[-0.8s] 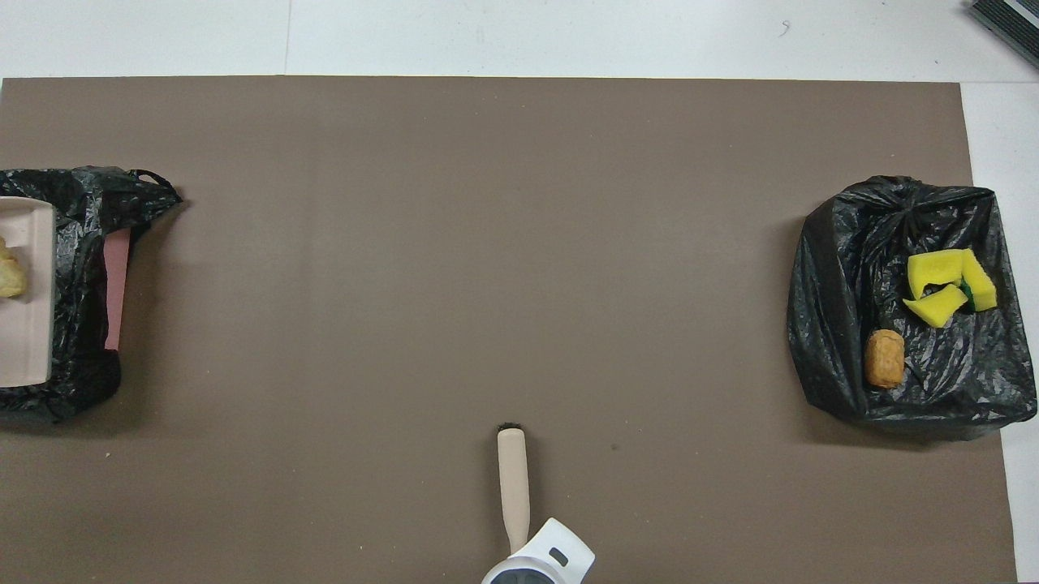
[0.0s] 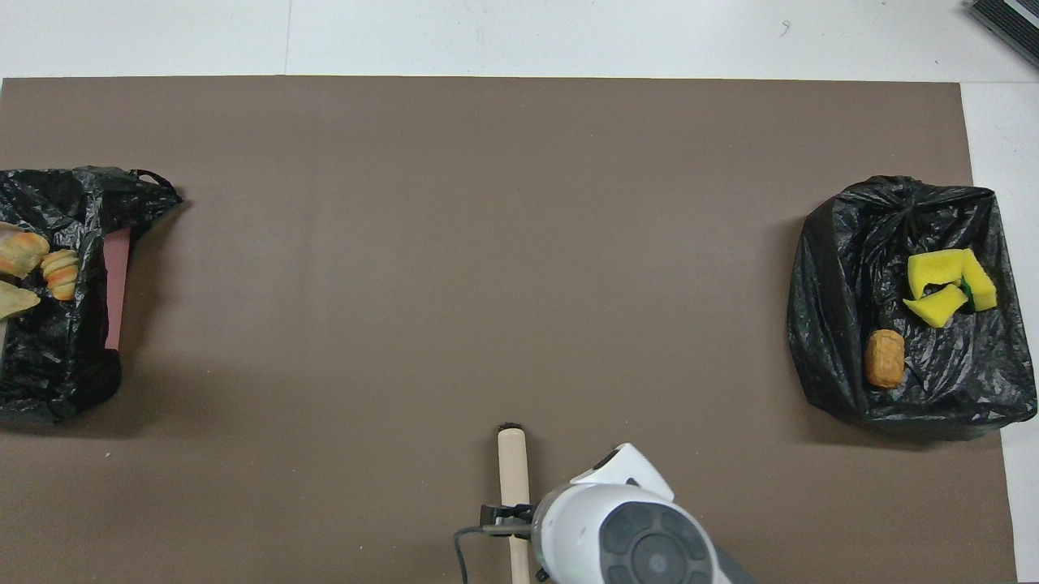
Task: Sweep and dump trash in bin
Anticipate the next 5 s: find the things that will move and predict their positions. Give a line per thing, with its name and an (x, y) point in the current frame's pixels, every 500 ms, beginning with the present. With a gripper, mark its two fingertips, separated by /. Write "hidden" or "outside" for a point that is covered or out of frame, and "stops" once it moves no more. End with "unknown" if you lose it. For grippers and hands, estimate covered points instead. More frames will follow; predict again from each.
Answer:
beige dustpan: hidden hidden (104, 232) (177, 222) (271, 223) (350, 227) (451, 234) (462, 247) (469, 255) stops
pale cone-shaped pastry: (11, 300) (15, 341) (16, 362) hidden hidden hidden (16, 362) stops
robot's left gripper: outside outside outside (83, 299)/(62, 280) (246, 320)/(222, 310) (400, 324)/(376, 320) (463, 318)/(443, 317) (478, 319)/(455, 320) (430, 269)/(366, 271) (287, 241)/(216, 239) (177, 258)/(98, 254)
robot's right gripper: (633, 455)/(561, 443) (841, 327)/(759, 316) (1011, 312)/(903, 295) (1024, 288)/(916, 283) outside/(931, 279) (1037, 274)/(929, 267) stops

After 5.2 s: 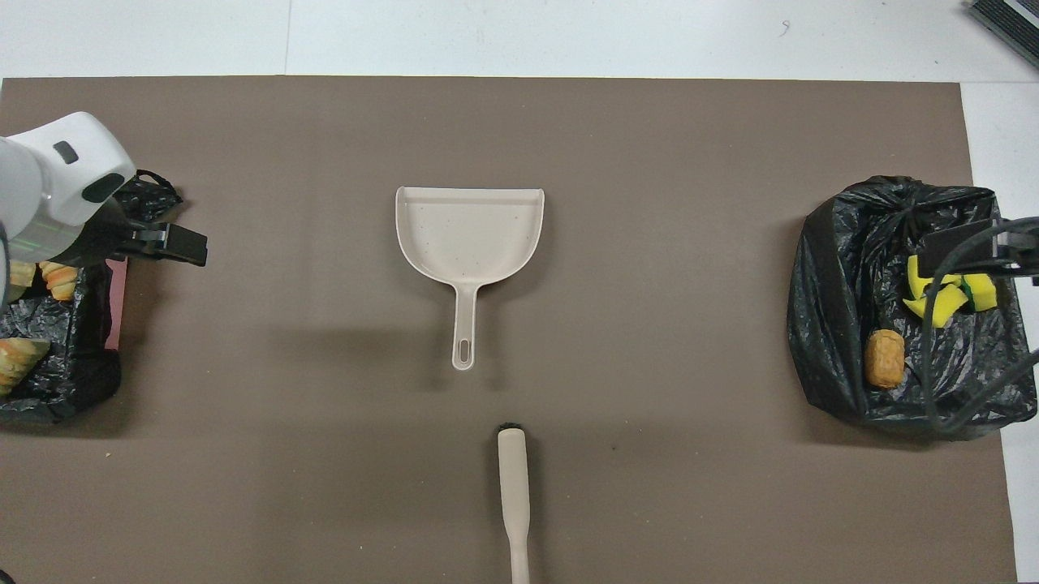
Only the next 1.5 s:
robot's left gripper: (160, 268)/(78, 262) (125, 281)/(34, 272) stops

